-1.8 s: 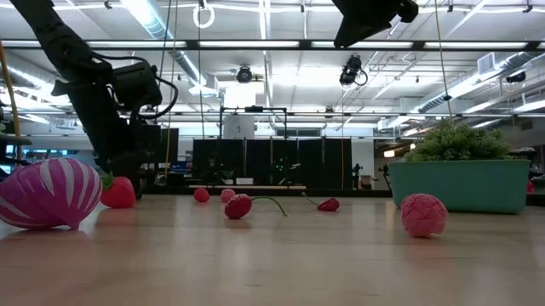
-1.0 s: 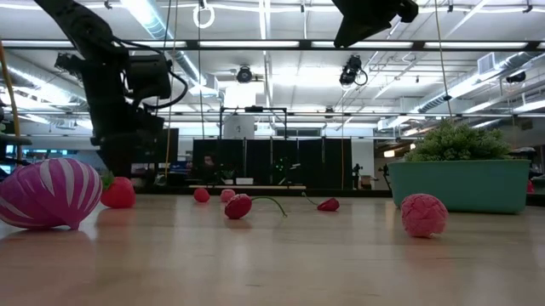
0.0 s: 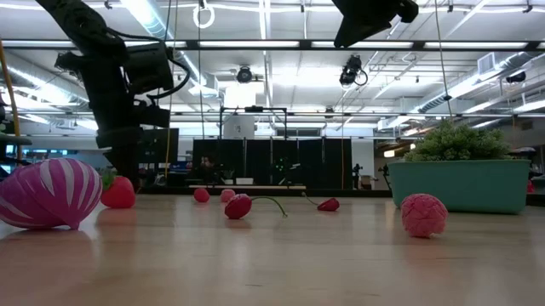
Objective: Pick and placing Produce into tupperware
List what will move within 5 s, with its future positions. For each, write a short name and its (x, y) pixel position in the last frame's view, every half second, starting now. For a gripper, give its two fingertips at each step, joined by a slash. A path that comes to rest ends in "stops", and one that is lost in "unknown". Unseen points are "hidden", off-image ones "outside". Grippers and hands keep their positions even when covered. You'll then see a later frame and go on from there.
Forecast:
red cherry with stem: hidden hidden hidden (210, 137) (301, 100) (392, 123) hidden hidden hidden hidden hidden
robot's left gripper: (137, 182)/(138, 187) (141, 190)/(143, 193) (144, 190)/(145, 191) (238, 102)/(238, 102) (318, 74)/(318, 74) (421, 94)/(421, 94) (444, 112)/(444, 111) (432, 153)/(436, 151) (398, 123)/(403, 119) (261, 83)/(261, 82) (192, 147)/(191, 144)
robot's right gripper: (337, 45)/(345, 45) (337, 45)/(345, 45) (337, 45)/(345, 45) (337, 45)/(345, 45) (337, 46)/(345, 45) (406, 66)/(412, 64) (436, 57)/(441, 58) (437, 56)/(441, 57) (434, 55)/(438, 55) (431, 53)/(435, 54) (427, 50)/(431, 52)

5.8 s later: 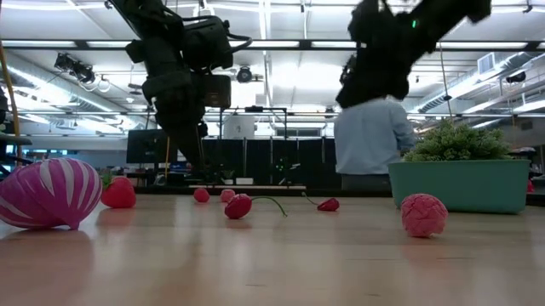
red cherry with stem: (327, 205) (327, 205) (327, 205) (326, 205) (334, 204) (352, 158) (410, 121) hidden hidden hidden hidden
robot's left gripper: (200, 170)/(198, 167) (203, 169)/(202, 166) (205, 168)/(203, 166) (206, 167)/(205, 165) (207, 167)/(206, 165) (208, 167)/(207, 165) (209, 166)/(208, 164) (230, 156)/(229, 154) (243, 143)/(240, 137) (260, 115)/(256, 96) (283, 178)/(284, 164)
robot's right gripper: (338, 101)/(342, 106) (299, 151)/(301, 156) (293, 181)/(298, 181) (304, 201)/(311, 201) (308, 202)/(309, 202) (301, 158)/(301, 158) (377, 117)/(377, 117) (399, 153)/(401, 153) (386, 147)/(392, 146) (360, 130)/(364, 131) (359, 129)/(364, 130)

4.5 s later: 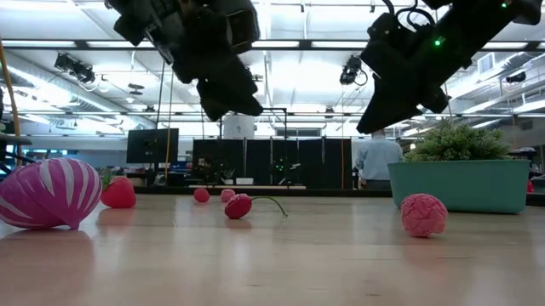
red cherry with stem: (241, 206) (236, 204) (231, 204) (229, 205) (229, 204) (312, 150) (365, 76) (420, 131) hidden hidden hidden
robot's left gripper: (260, 115)/(256, 96) (283, 178)/(284, 164) (277, 207)/(276, 204) (263, 215)/(260, 215) (261, 216)/(260, 216) (351, 133)/(351, 133) (392, 51)/(392, 50) (441, 120)/(441, 119) (424, 141)/(426, 138) (399, 78)/(401, 70) (267, 22)/(266, 17)
robot's right gripper: (360, 130)/(364, 131) (359, 129)/(364, 130) (359, 129)/(363, 130) (359, 129)/(364, 130) (359, 129)/(364, 130) (394, 135)/(397, 139) (471, 107)/(471, 113) (481, 79)/(478, 84) (476, 72)/(473, 77) (449, 70)/(449, 74) (346, 94)/(349, 97)

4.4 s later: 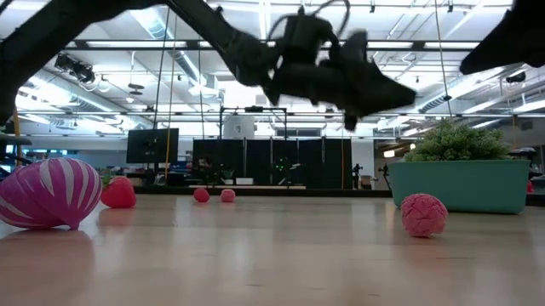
pink lychee: (227, 196) (227, 196) (227, 196) (227, 196) hidden hidden hidden (308, 128) hidden hidden hidden
robot's left gripper: (413, 100)/(416, 94) (290, 26)/(289, 20) (229, 34)/(230, 32) (212, 32)/(212, 31) (201, 37)/(201, 37) stops
robot's right gripper: (461, 66)/(459, 70) (379, 97)/(382, 99) (275, 131)/(278, 133) (221, 172)/(231, 170) (224, 202)/(235, 200) (224, 200)/(233, 199) (243, 180)/(246, 180) (352, 110)/(354, 112) (460, 167)/(463, 165) (448, 169)/(452, 167) (448, 159)/(453, 158)

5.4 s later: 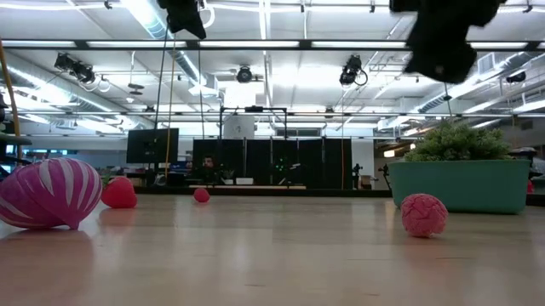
pink lychee: (423, 215) (423, 215) (418, 215) (412, 216) (404, 214) (377, 163) (402, 141) (465, 160) hidden hidden hidden
robot's left gripper: (204, 37)/(204, 35) (204, 36)/(204, 36) (204, 36)/(204, 36) (204, 37)/(204, 35) (204, 37)/(204, 36) (204, 36)/(204, 36) (204, 37)/(204, 36) (204, 37)/(204, 35) (204, 37)/(204, 36) (183, 46)/(183, 45) (93, 119)/(93, 118)
robot's right gripper: (411, 55)/(409, 78) (432, 145)/(409, 151) (430, 203)/(403, 210) (413, 224)/(382, 230) (412, 231)/(391, 233) (345, 170)/(343, 170) (418, 146)/(420, 145) (450, 167)/(452, 164) (424, 157)/(429, 153) (313, 56)/(320, 62) (319, 53)/(326, 59)

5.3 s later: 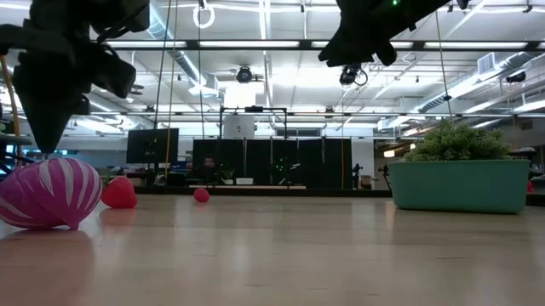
red strawberry: (116, 192) (116, 192) (116, 192) (122, 191) (136, 188) (253, 125) (352, 77) (396, 98) (427, 135) hidden hidden
green tupperware container: (459, 185) (459, 185) (459, 185) (459, 185) (459, 185) (459, 185) (459, 185) (459, 185) (459, 185) (440, 183) (421, 180)
robot's left gripper: (49, 151)/(48, 151) (79, 153)/(75, 147) (91, 173)/(83, 171) (89, 190)/(82, 192) (102, 190)/(101, 190) (249, 110)/(249, 110) (338, 79)/(338, 79) (416, 137)/(416, 137) (415, 147)/(416, 146) (410, 155)/(412, 154) (403, 159)/(408, 157)
robot's right gripper: (320, 57)/(327, 62) (320, 57)/(328, 63) (320, 59)/(328, 64) (320, 59)/(328, 64) (320, 59)/(328, 64) (339, 26)/(344, 35) (359, 7)/(363, 17) (359, 18)/(364, 25) (358, 24)/(364, 30) stops

